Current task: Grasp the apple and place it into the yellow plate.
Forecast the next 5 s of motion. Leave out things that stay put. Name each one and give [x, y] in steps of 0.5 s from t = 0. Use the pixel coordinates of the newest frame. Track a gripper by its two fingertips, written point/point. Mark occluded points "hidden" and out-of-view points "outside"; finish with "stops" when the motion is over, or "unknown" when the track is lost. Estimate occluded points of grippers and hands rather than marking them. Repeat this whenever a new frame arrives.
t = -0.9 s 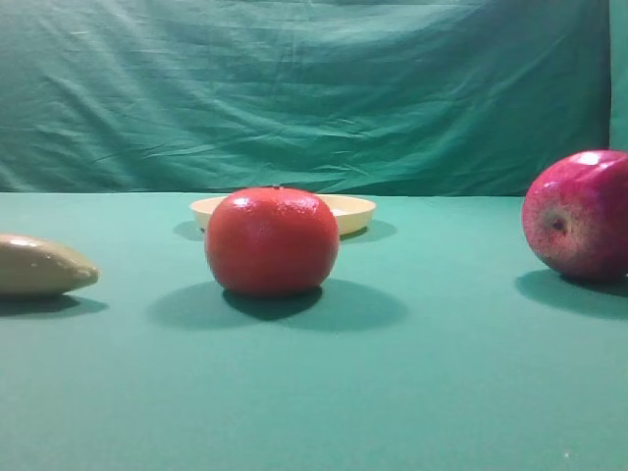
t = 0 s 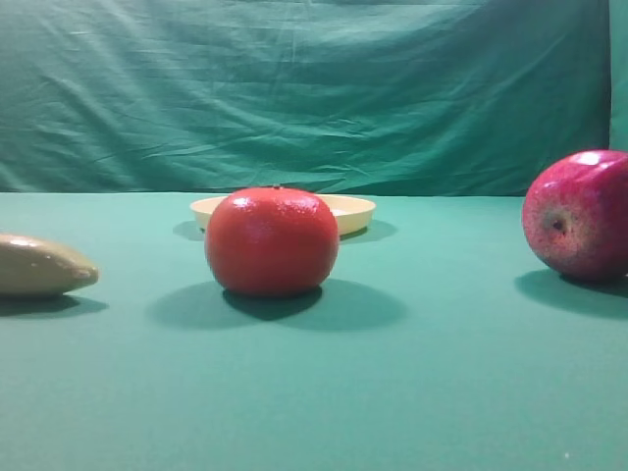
red apple: [590, 216] [590, 216] [590, 216] [590, 216] [590, 216] [590, 216] [590, 216] [552, 162] [433, 86] [319, 113] [272, 166]
black robot gripper: outside outside outside outside outside outside outside [515, 156]/[594, 141] [401, 98]/[479, 84] [292, 116]/[357, 109] [278, 108]/[337, 105]

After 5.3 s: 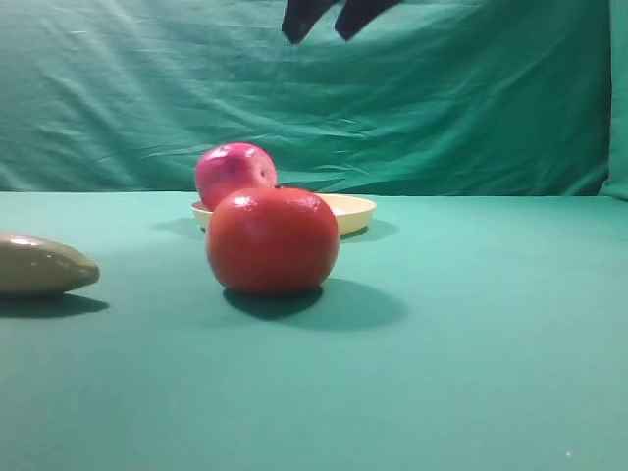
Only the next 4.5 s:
red apple: [235, 180] [257, 178] [251, 179] [269, 180] [253, 179] [243, 179] stops

